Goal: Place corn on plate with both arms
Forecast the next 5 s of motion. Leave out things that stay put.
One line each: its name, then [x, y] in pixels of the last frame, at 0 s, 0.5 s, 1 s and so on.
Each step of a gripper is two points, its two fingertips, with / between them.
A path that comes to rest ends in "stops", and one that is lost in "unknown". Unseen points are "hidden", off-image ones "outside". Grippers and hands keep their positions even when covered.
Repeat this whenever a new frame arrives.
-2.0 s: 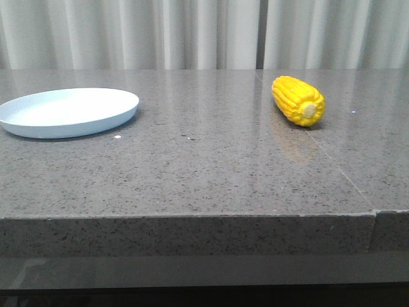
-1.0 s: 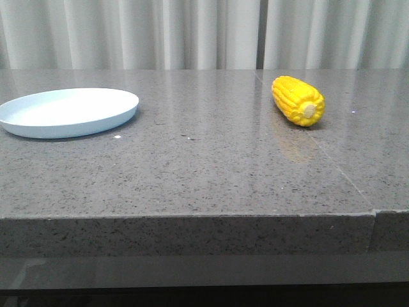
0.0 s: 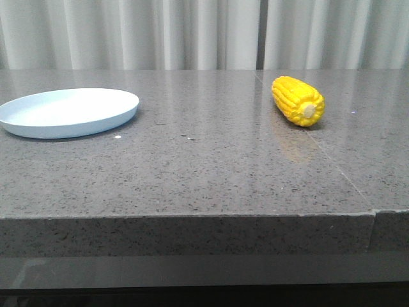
light blue plate: [68, 113] [68, 113] [68, 113] [68, 113] [68, 113] [69, 113] [83, 104] [141, 66] [161, 89] [181, 112] [181, 113]
robot's left gripper: outside outside outside outside outside/[18, 79] [5, 110]/[27, 109] [28, 91]/[29, 91] [107, 43]/[108, 43] [115, 83]/[127, 80] [38, 8]/[43, 8] outside

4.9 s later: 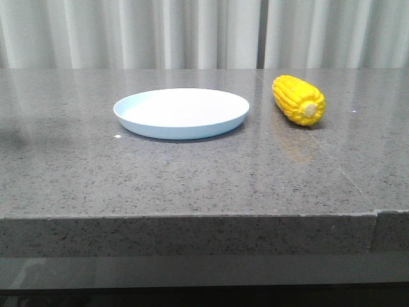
yellow corn cob: [298, 100] [298, 100] [298, 100] [298, 100] [299, 100] [299, 98] [300, 80] [252, 88] [205, 97] [179, 101] [179, 101]
robot's right gripper: outside outside outside outside [343, 25]/[390, 38] [277, 83]/[315, 98] [281, 68]/[306, 79] [183, 54]/[209, 69] [171, 84]/[200, 101] [203, 18]/[239, 41] outside

